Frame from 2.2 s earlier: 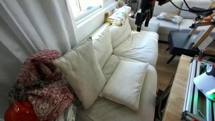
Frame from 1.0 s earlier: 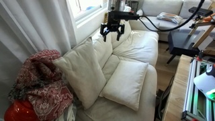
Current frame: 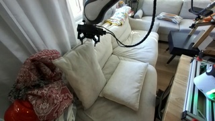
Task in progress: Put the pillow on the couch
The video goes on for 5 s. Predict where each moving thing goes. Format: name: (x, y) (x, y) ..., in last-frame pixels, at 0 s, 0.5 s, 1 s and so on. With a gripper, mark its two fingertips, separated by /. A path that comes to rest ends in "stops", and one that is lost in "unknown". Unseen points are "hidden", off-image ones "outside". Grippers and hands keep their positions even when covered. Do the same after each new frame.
cream pillow: (83, 72) (84, 72) (84, 73) (84, 73) (84, 73) (84, 72) (84, 72) (84, 72) (85, 73) (89, 71) (99, 65)
gripper: (95, 46)/(83, 44) (91, 48)/(80, 46) (89, 52)/(83, 51) (90, 52)/(88, 52) (90, 48)/(82, 47) (90, 42)/(78, 40) (90, 48)/(79, 45) (92, 52)/(85, 51) (90, 51)/(87, 51) (91, 48)/(88, 49) (98, 40)/(95, 41)

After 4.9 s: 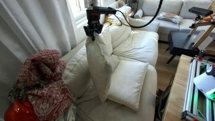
cream pillow: (99, 65) (100, 65) (105, 65) (117, 66) (128, 65) (129, 65) (128, 64) (128, 66) (128, 68) (128, 70) (129, 70)
gripper: (97, 41)/(94, 42) (98, 43)/(95, 44) (95, 39)/(93, 40) (104, 38)/(103, 38) (116, 41)/(116, 41) (120, 39)/(120, 40) (122, 38)/(122, 39) (124, 42)/(123, 44) (128, 46)/(126, 48) (128, 48)/(124, 50) (128, 45)/(121, 49)

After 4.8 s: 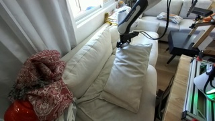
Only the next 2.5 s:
cream pillow: (128, 70) (129, 71) (129, 75) stops
gripper: (128, 46)/(122, 50) (128, 42)/(121, 45) (126, 36)/(118, 38) (125, 25)/(117, 28) (125, 8)/(116, 11) (125, 5)/(116, 8)

